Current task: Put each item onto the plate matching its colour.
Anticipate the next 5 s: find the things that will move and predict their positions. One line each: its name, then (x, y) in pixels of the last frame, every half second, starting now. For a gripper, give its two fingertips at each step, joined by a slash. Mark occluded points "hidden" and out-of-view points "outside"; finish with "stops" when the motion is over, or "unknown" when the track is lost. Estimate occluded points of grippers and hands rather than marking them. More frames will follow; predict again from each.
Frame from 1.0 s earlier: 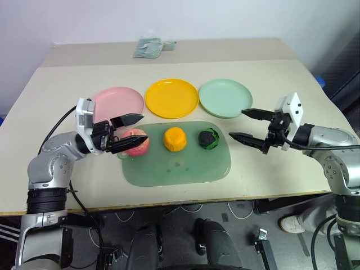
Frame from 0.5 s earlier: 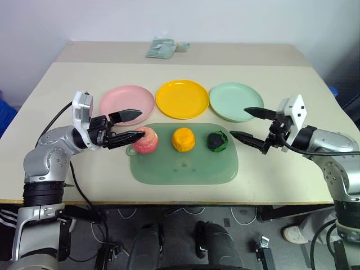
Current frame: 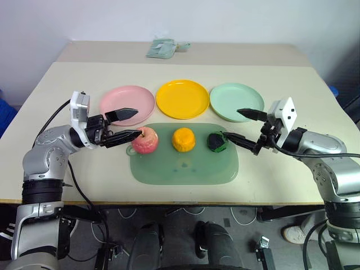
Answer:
red apple: (144, 140) (144, 140) (144, 131) (133, 91) (117, 93) (117, 95) stops
yellow-orange citrus fruit: (183, 140) (183, 140) (183, 140) (183, 140) (183, 140) (181, 140) (179, 140) (178, 130) (177, 94) (178, 100) (179, 105)
left gripper: (143, 132)/(139, 111) (148, 138)/(145, 119) (150, 137)/(143, 117) (143, 92)/(126, 79) (130, 95)/(114, 88) (133, 122)/(127, 107) (135, 137)/(134, 119) (135, 132)/(131, 113) (140, 114)/(128, 99) (144, 126)/(137, 108) (148, 136)/(147, 116)
right gripper: (222, 132)/(236, 110) (215, 155)/(225, 127) (215, 151)/(226, 123) (211, 127)/(228, 102) (196, 116)/(215, 93) (182, 131)/(196, 109) (167, 142)/(180, 120) (169, 140)/(182, 121) (171, 106)/(185, 90) (185, 122)/(197, 104) (203, 140)/(215, 120)

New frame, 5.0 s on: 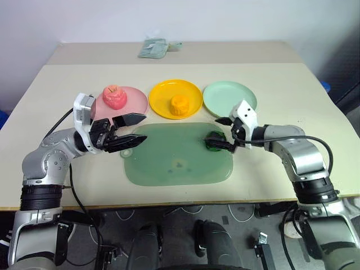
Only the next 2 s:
dark green mangosteen: (215, 141) (214, 138) (212, 134) (221, 108) (234, 98)
left gripper: (148, 136)/(147, 116) (147, 135)/(146, 115) (146, 133)/(144, 114) (150, 122)/(142, 103) (152, 119)/(142, 101)
right gripper: (203, 140)/(215, 120) (203, 139)/(213, 122) (203, 138)/(210, 125) (209, 110)/(219, 101) (217, 93)/(233, 87)

